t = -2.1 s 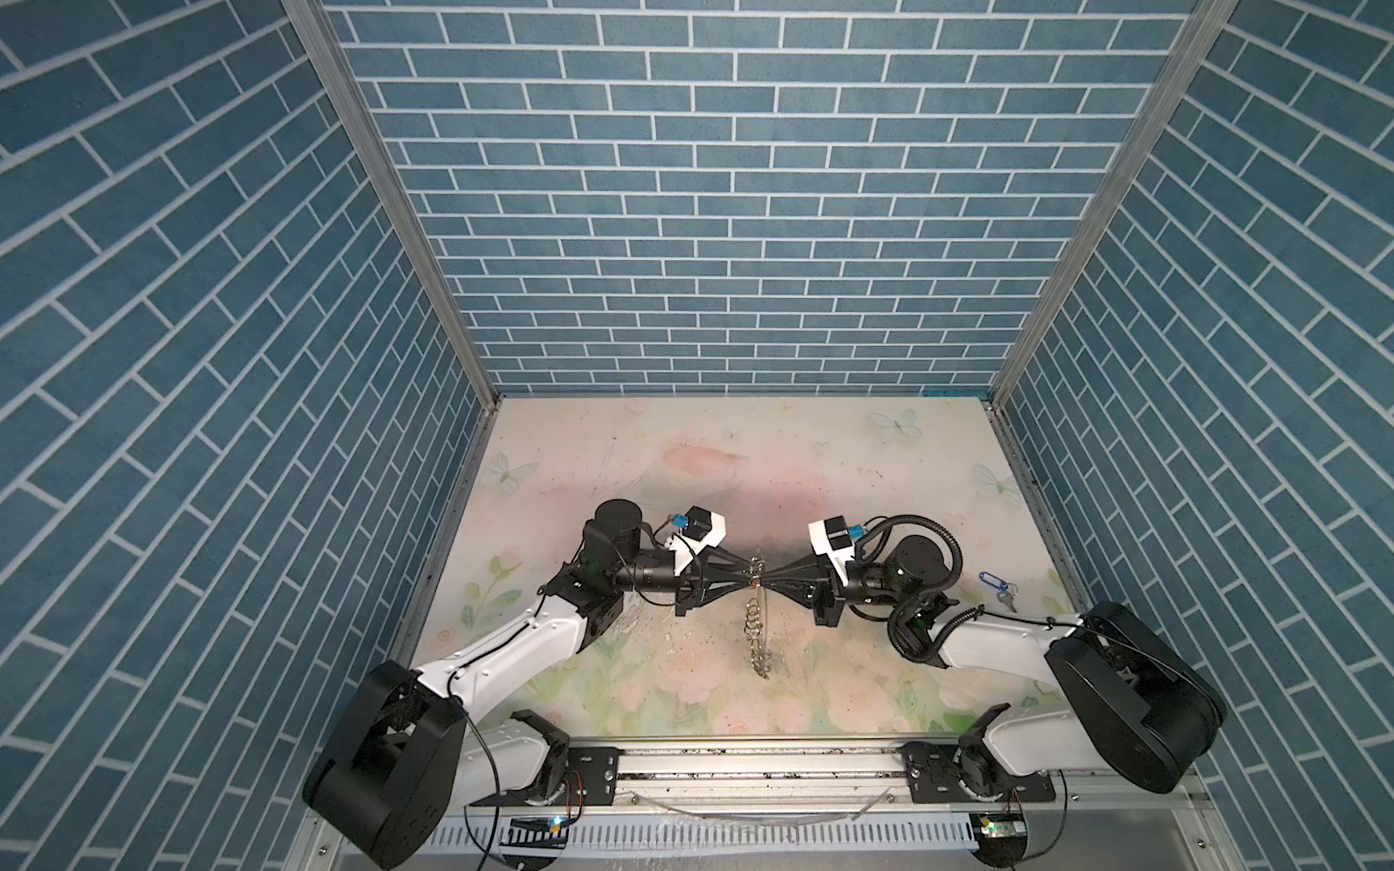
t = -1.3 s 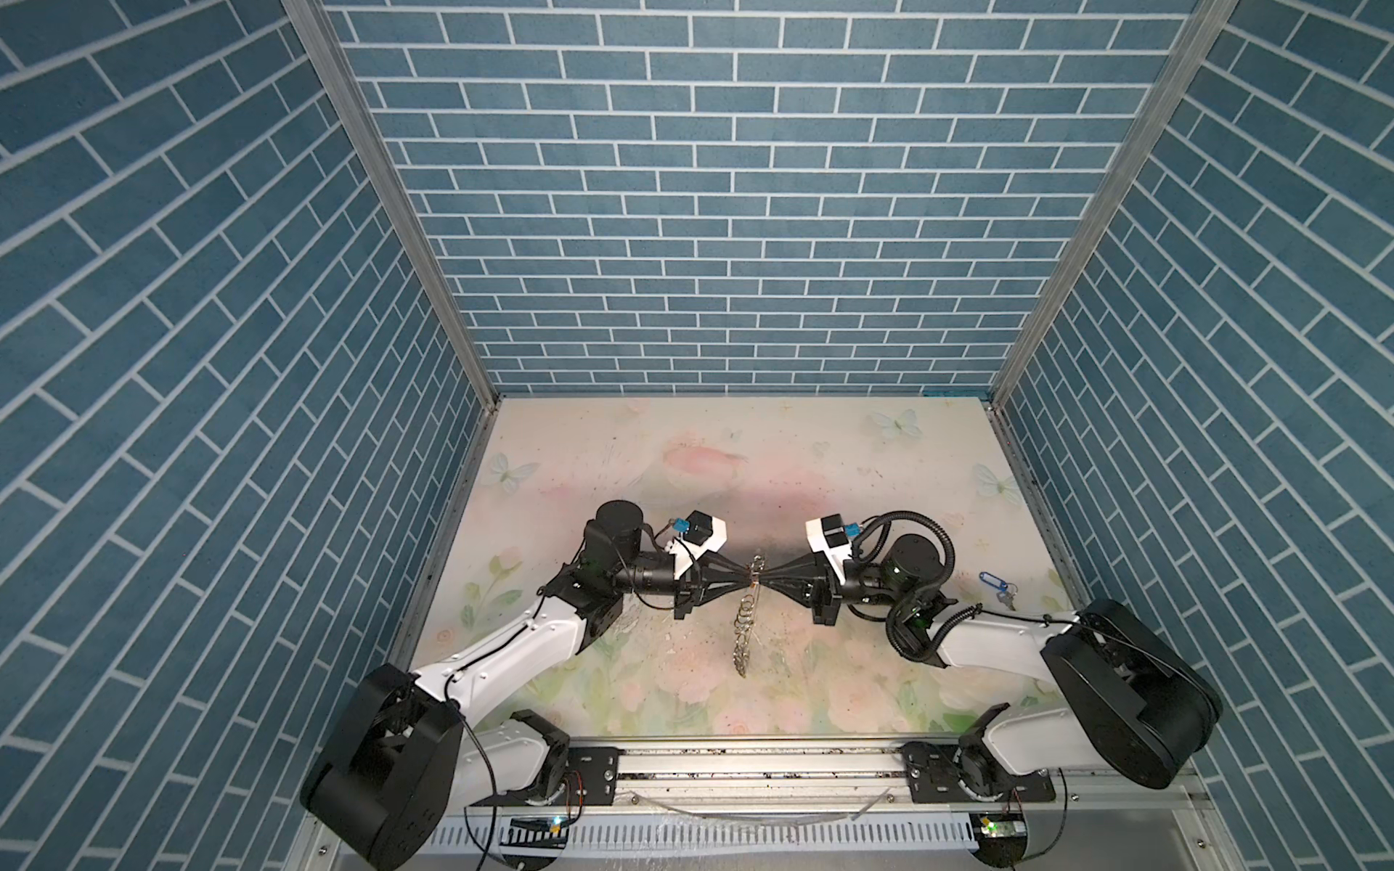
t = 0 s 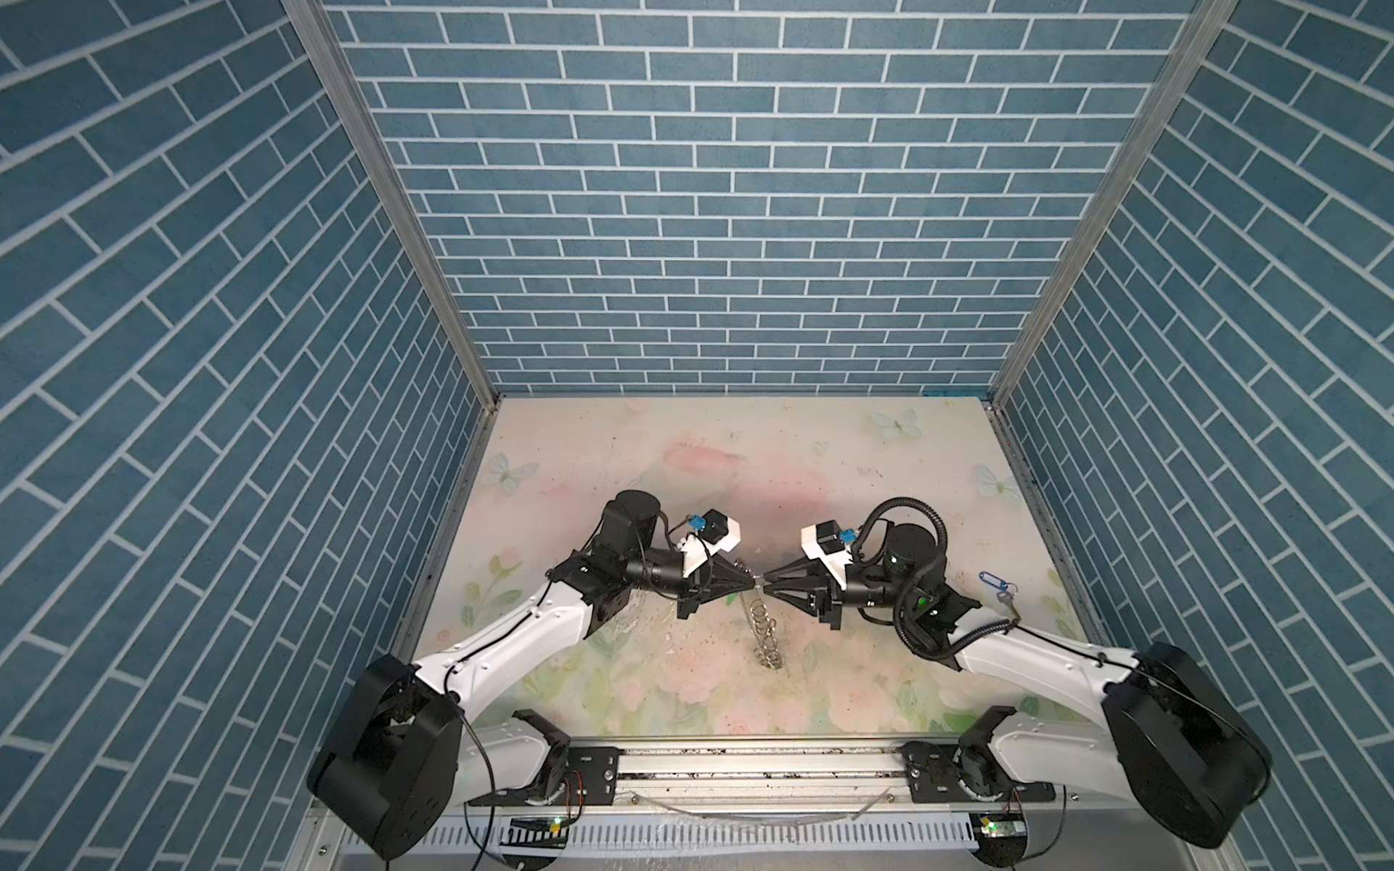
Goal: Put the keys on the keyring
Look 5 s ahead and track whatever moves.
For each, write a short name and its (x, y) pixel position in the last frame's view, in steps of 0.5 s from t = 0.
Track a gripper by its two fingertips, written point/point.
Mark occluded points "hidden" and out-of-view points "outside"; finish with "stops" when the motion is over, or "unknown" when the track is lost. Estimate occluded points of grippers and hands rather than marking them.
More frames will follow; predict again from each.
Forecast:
large metal keyring with small rings: (760, 618) (754, 643) (753, 646) (757, 637) (765, 626) (765, 623) (755, 629) (751, 629) (753, 633) (758, 617) (752, 616)
robot's right gripper: (765, 587)/(766, 577) (771, 601)/(772, 592) (767, 609)/(767, 603) (764, 608)/(764, 608) (771, 593)/(771, 593) (767, 589)/(767, 588) (763, 594)/(763, 593) (761, 595)/(761, 594) (761, 600)/(761, 600) (768, 584)/(768, 584) (766, 575)/(766, 575)

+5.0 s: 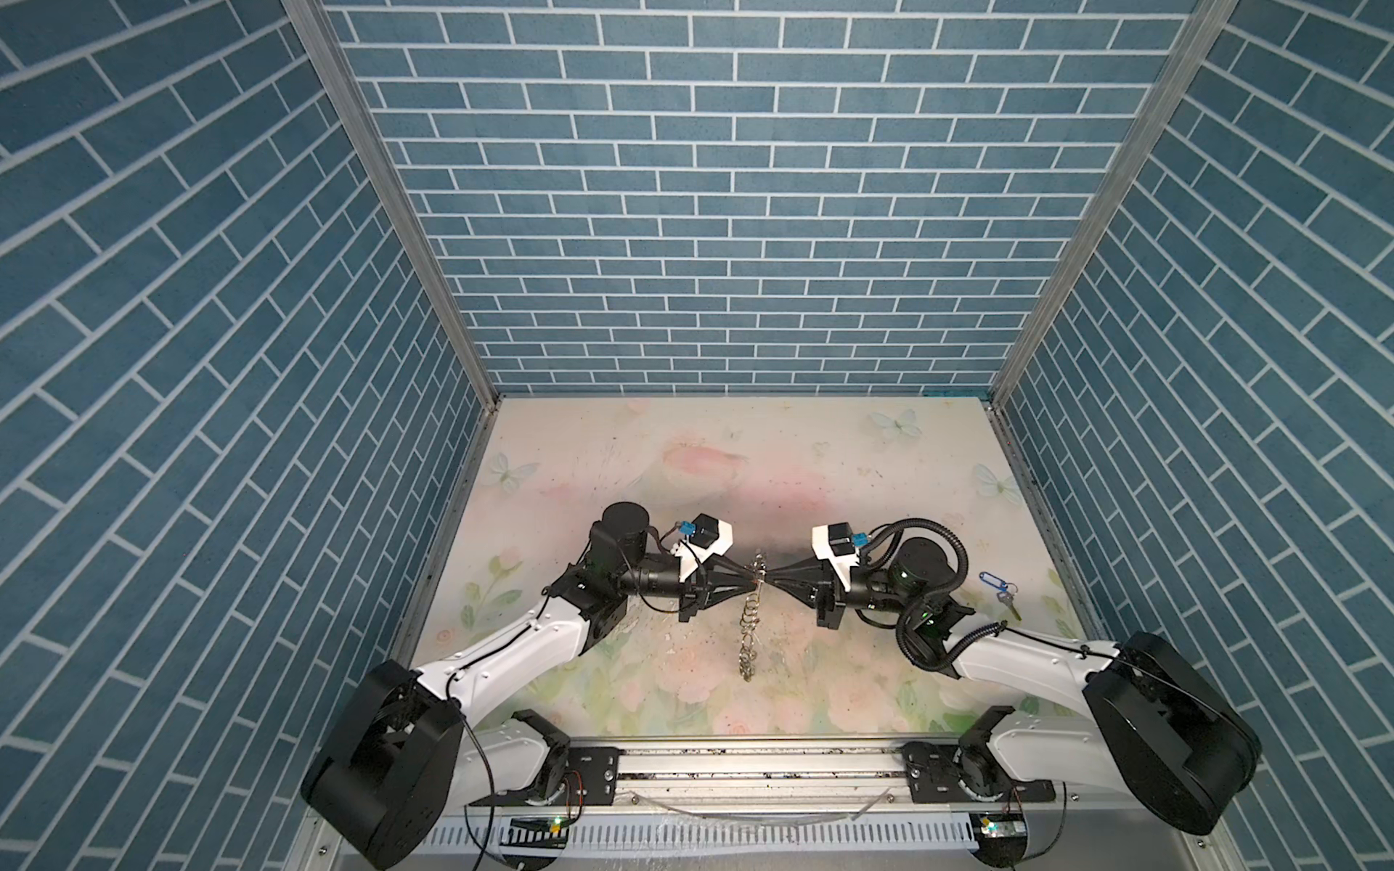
key with blue tag: (1000, 588) (1000, 588) (1000, 588) (1000, 588) (1000, 588) (1000, 588) (1000, 588) (1000, 588) (998, 584) (985, 573) (965, 568)
robot's right gripper: (766, 576)/(766, 575) (763, 578)/(763, 578) (761, 581)/(761, 581) (762, 588)/(762, 576) (812, 546)/(827, 532) (930, 535)/(956, 543) (969, 562)/(997, 579) (1000, 579)/(1025, 600) (1001, 589)/(1018, 607) (1002, 582)/(1008, 589) (936, 564)/(943, 569)

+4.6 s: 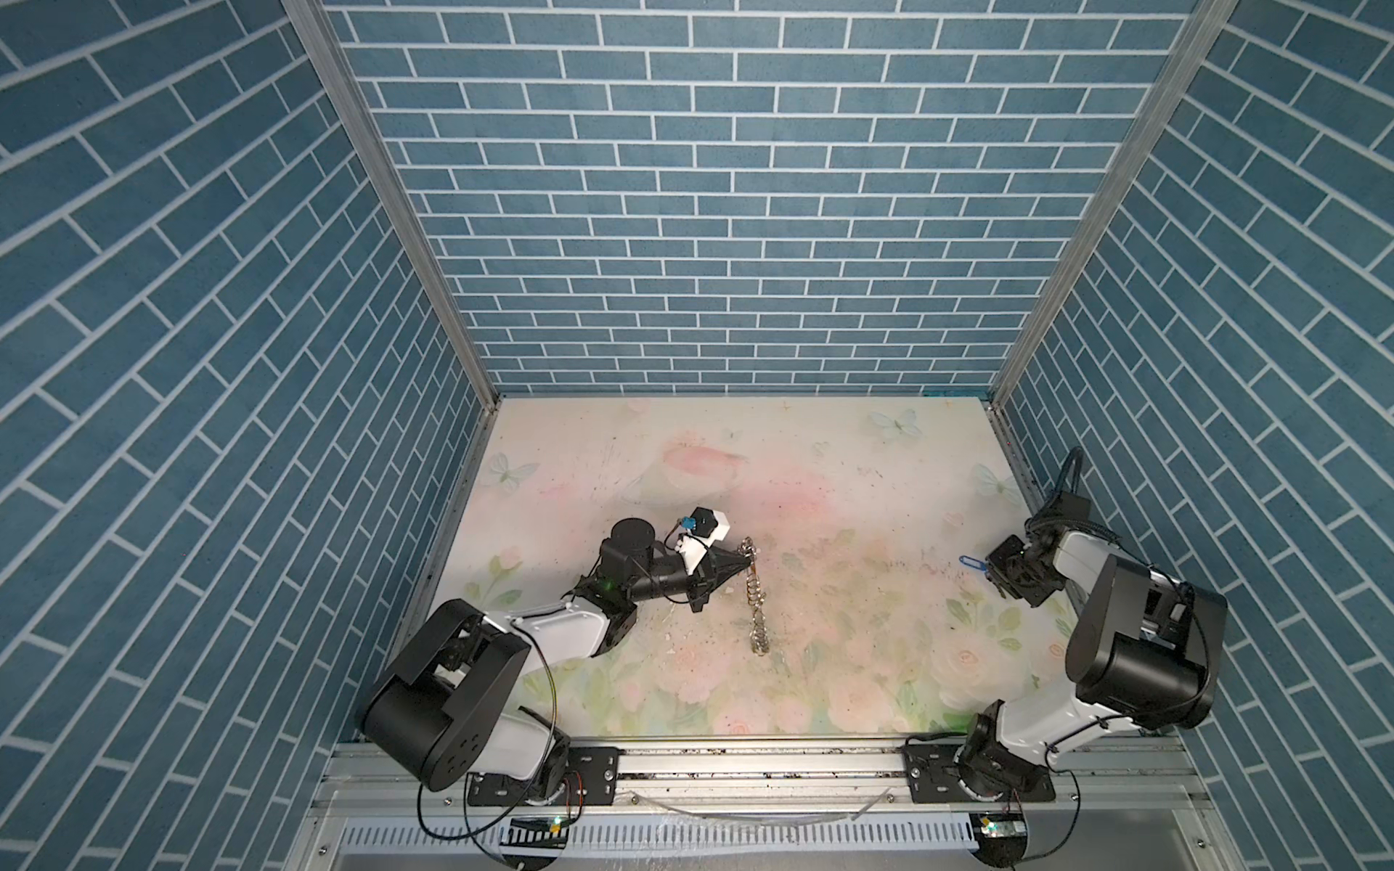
key with blue tag: (982, 571) (961, 567) (939, 564) stops
robot's right gripper: (993, 576)/(1000, 583) (935, 565)/(943, 571) (933, 549)/(945, 557) (917, 539)/(936, 552) (911, 550)/(924, 557) (904, 555)/(922, 563) (911, 556)/(929, 563) (916, 547)/(938, 555) (921, 535)/(946, 544) (917, 547)/(935, 557) (914, 556)/(922, 561)

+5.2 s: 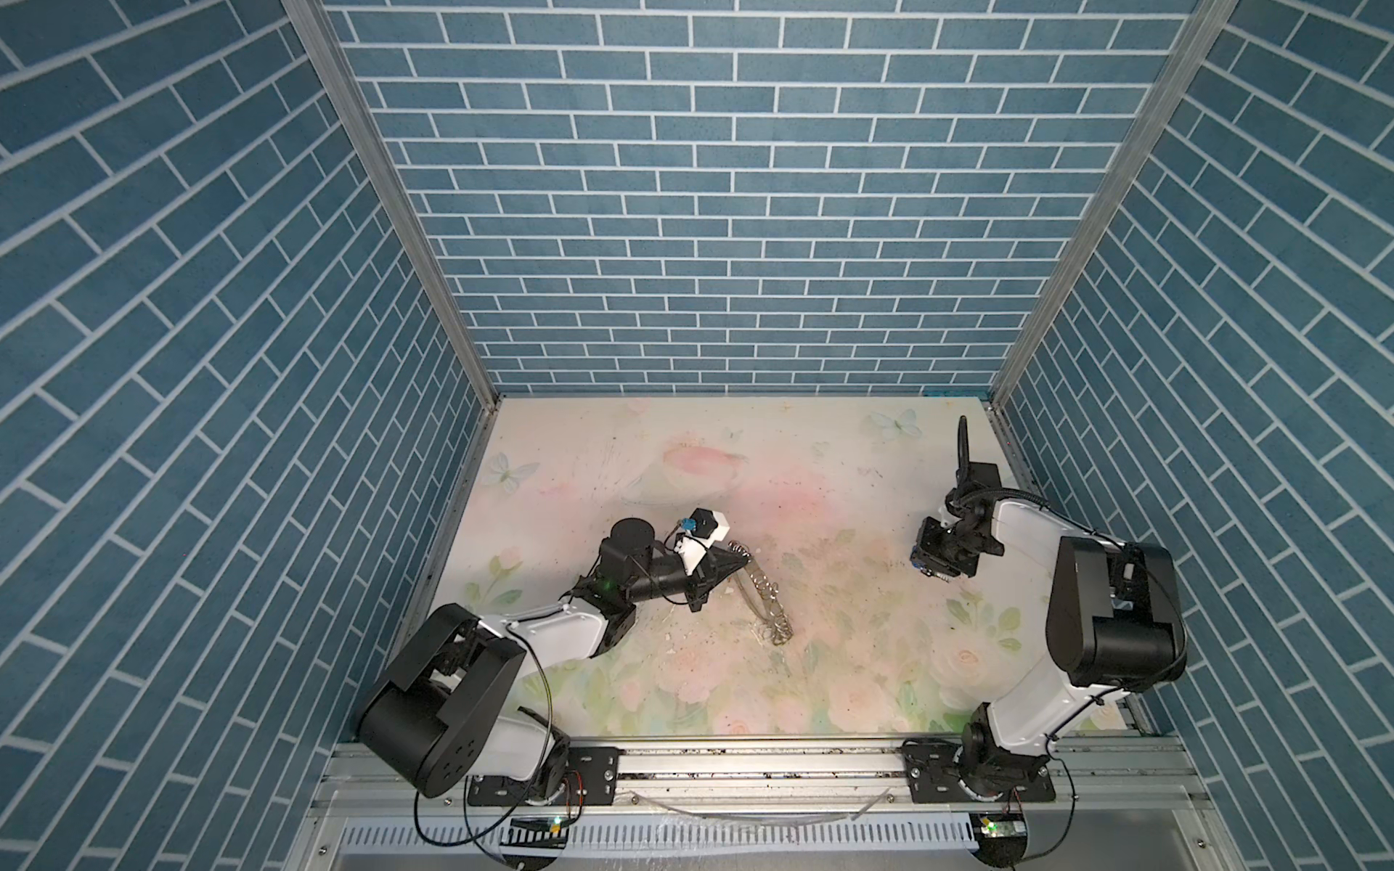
key with blue tag: (930, 566) hidden (930, 568) (930, 568) (930, 568) (933, 569) (937, 571) (939, 571) (929, 565) (904, 551) (879, 537)
robot's right gripper: (912, 559)/(925, 565) (912, 568)/(930, 574) (915, 561)/(933, 564) (915, 565)/(932, 566) (913, 563)/(930, 563) (920, 571)/(929, 571) (929, 567)/(930, 566) (932, 569)/(939, 568) (934, 569)/(939, 568) (934, 564)/(935, 564) (898, 523)/(899, 523)

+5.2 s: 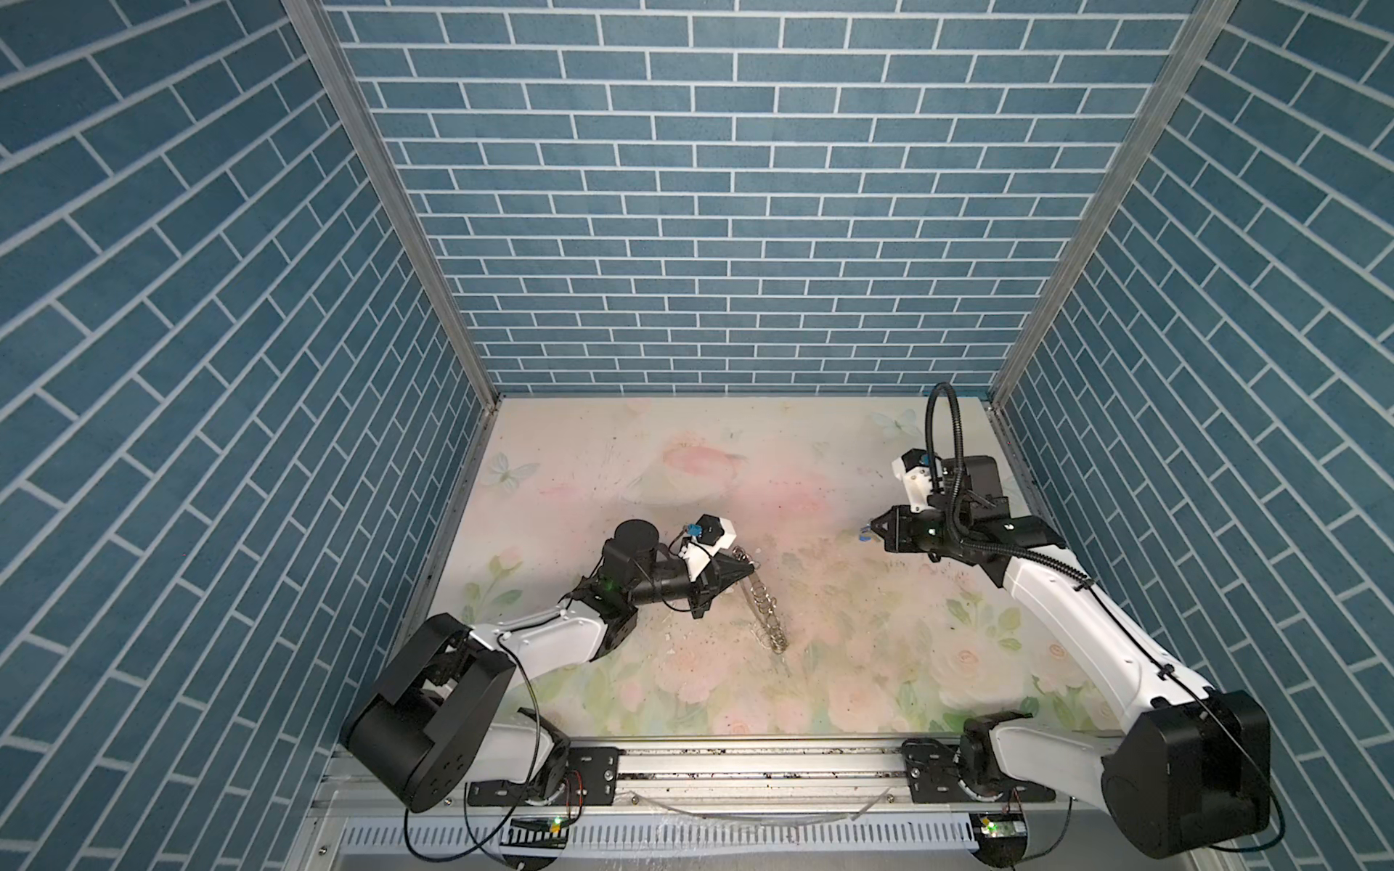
key with blue tag: (869, 531) (832, 539) (805, 550) (790, 565) (781, 571) (780, 567) (778, 566) (777, 566) (776, 567) (781, 571) (785, 575)
robot's right gripper: (873, 525)/(873, 525) (830, 532)/(830, 532) (809, 540)/(810, 540) (790, 562)/(790, 562) (785, 567)/(785, 567) (783, 562)/(783, 562) (779, 561)/(779, 561) (779, 562)/(779, 562) (778, 559)/(778, 559) (780, 559)/(780, 559) (789, 565)/(789, 565)

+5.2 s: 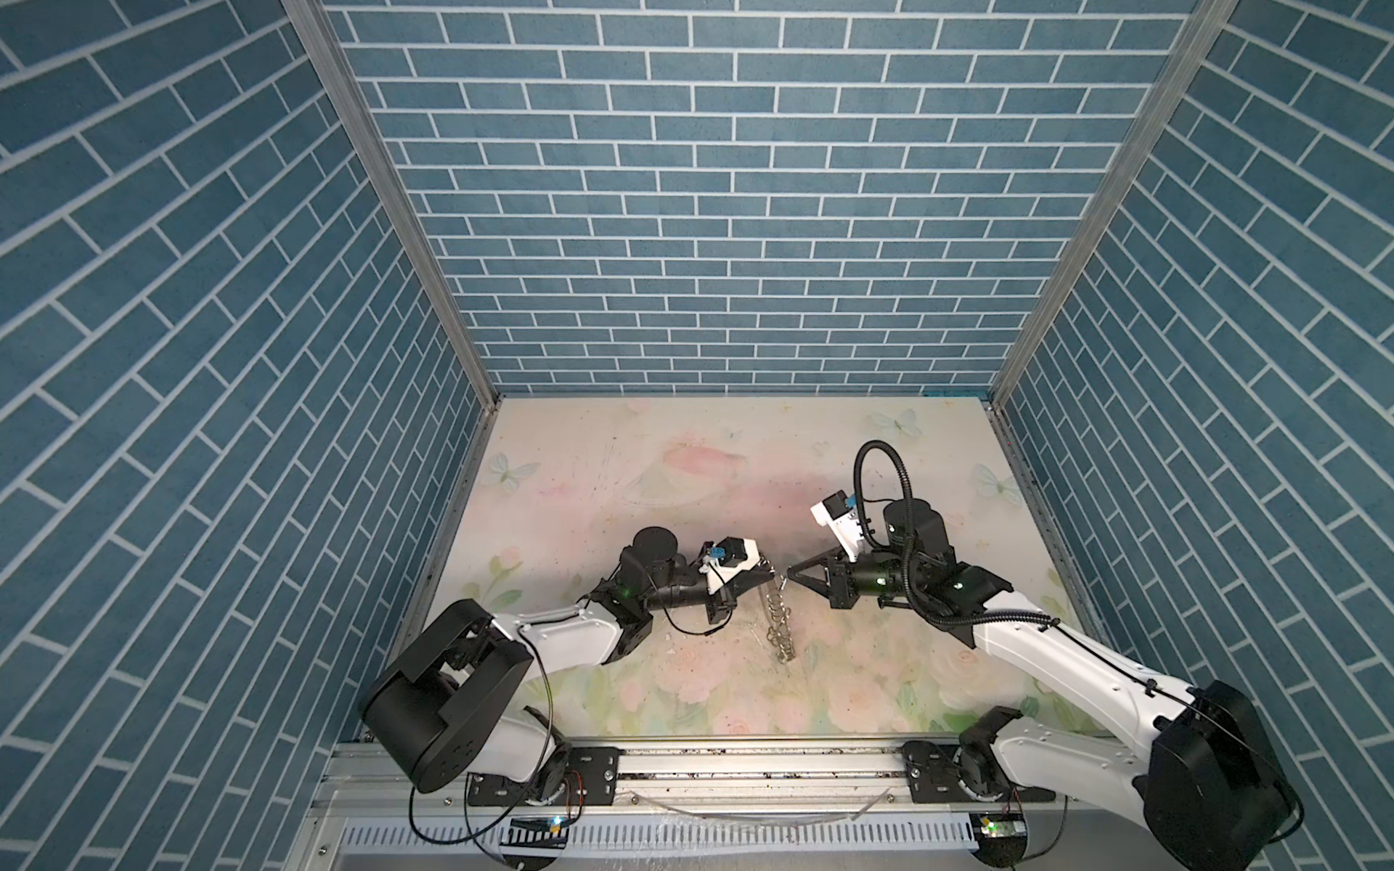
large metal keyring with small rings: (775, 612) (781, 614) (778, 623) (778, 625) (780, 630) (788, 639) (791, 644) (791, 647) (780, 635) (768, 625) (767, 629)
key with blue tag: (786, 577) (792, 581) (788, 574) (791, 578) (788, 593) (786, 605) (786, 610) (785, 617) (784, 605) (781, 591) (775, 588)
robot's left gripper: (772, 576)/(772, 576) (779, 582)/(779, 582) (776, 586)/(776, 586) (778, 597)/(778, 597) (776, 602)/(776, 602) (775, 611)/(775, 611) (775, 613)/(775, 613) (774, 616)/(774, 616) (771, 613)/(771, 613) (752, 585)/(752, 585) (755, 591)/(755, 591)
robot's right gripper: (791, 571)/(791, 571) (799, 577)/(799, 576) (792, 568)/(792, 568) (796, 570)/(797, 569) (791, 593)/(791, 593) (789, 598)/(789, 598) (790, 609)/(790, 609) (788, 612)/(788, 612) (787, 614)/(787, 613) (778, 571)/(778, 571) (776, 586)/(776, 586)

